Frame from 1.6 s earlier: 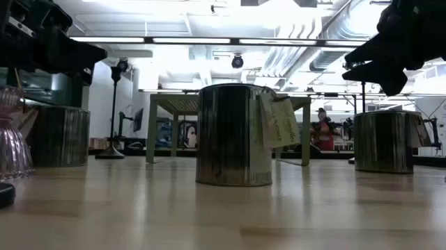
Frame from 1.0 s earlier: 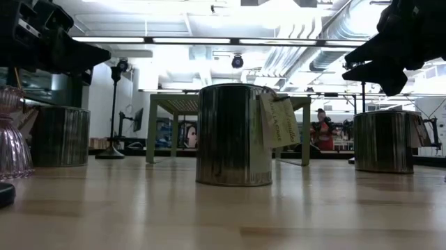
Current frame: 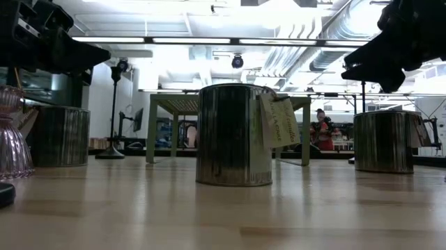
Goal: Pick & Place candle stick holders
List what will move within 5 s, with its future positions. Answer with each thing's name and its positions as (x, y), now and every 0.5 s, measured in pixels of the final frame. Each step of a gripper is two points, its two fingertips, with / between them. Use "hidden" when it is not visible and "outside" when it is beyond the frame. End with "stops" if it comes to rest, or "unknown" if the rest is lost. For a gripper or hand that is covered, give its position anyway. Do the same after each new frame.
robot's right gripper: (344, 62)/(341, 75) (342, 75)/(345, 87) (337, 59)/(343, 72) (338, 58)/(341, 71) (361, 56)/(370, 72) (392, 98)/(412, 106) (390, 116)/(410, 121) (390, 125)/(410, 128) (392, 128)/(410, 130) (394, 131)/(409, 133) (394, 131)/(401, 132)

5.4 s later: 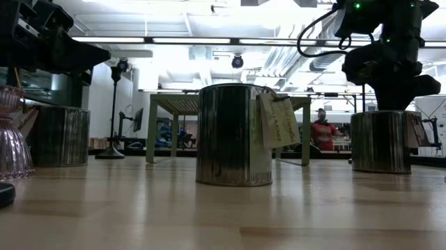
metal candle tin with orange label: (380, 142) (380, 142) (380, 142) (380, 142) (380, 142) (378, 142) (360, 118) (338, 89) (333, 86) (355, 123) (386, 140)
robot's right gripper: (396, 131)/(398, 132) (396, 131)/(398, 132) (397, 131)/(398, 131) (397, 130)/(398, 130) (393, 127)/(393, 127) (386, 124)/(386, 124) (368, 105)/(368, 105) (338, 68)/(338, 68) (307, 57)/(307, 57) (309, 61)/(309, 61) (337, 76)/(337, 76)

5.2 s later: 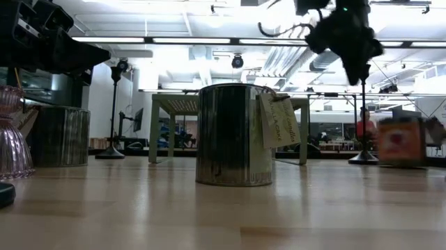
metal candle tin with orange label: (401, 142) (423, 144) (423, 144) (423, 144) (423, 144) (423, 144) (421, 144) (364, 143) (353, 143) (346, 143) (348, 132)
robot's right gripper: (357, 86)/(357, 86) (395, 95)/(395, 95) (399, 96)/(416, 94) (408, 115)/outside (402, 121)/(445, 111) (408, 130)/outside (409, 135)/outside (353, 136)/(384, 138) (343, 136)/(375, 139) (332, 136)/(362, 138) (329, 135)/(356, 137)

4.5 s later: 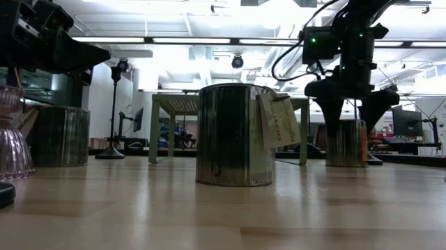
metal candle tin with orange label: (346, 143) (348, 132) (349, 122) (345, 103) (316, 60) (280, 61) (265, 71) (267, 79) (268, 84) (267, 87) (267, 87)
robot's right gripper: (332, 136)/(362, 138) (329, 135)/(356, 137) (334, 132)/(360, 135) (334, 92)/(357, 97) (306, 43)/(324, 55) (271, 52)/(287, 64) (258, 61)/(274, 69) (262, 73)/(278, 79) (260, 81)/(276, 86) stops

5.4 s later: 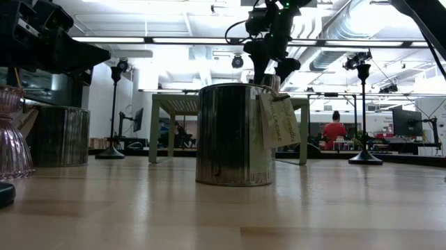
robot's right gripper: (259, 84)/(275, 89) (259, 86)/(275, 91) (256, 86)/(274, 91) (257, 81)/(274, 88) (262, 62)/(279, 70) (279, 48)/(294, 57) (272, 28)/(283, 42) outside/(277, 18) (269, 19)/(282, 50) (286, 52)/(275, 76) (302, 121)/(281, 130)

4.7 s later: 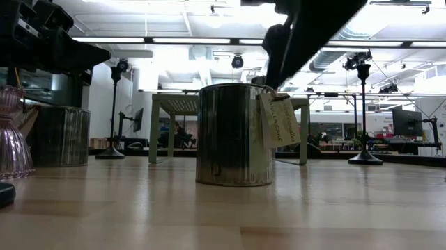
metal candle tin with vanilla cake tag: (234, 135) (234, 135) (225, 134) (220, 133) (216, 133) (213, 133) (214, 75) (216, 47) (226, 67) (236, 85) (235, 88)
robot's right gripper: (287, 77)/(269, 94) (291, 142)/(272, 146) (253, 154)/(246, 153) (210, 145)/(217, 149) (183, 108)/(194, 118) (183, 113)/(197, 121) (178, 37)/(204, 61) (196, 29)/(226, 38) (211, 56)/(238, 61) (223, 81)/(248, 85) (218, 85)/(244, 91)

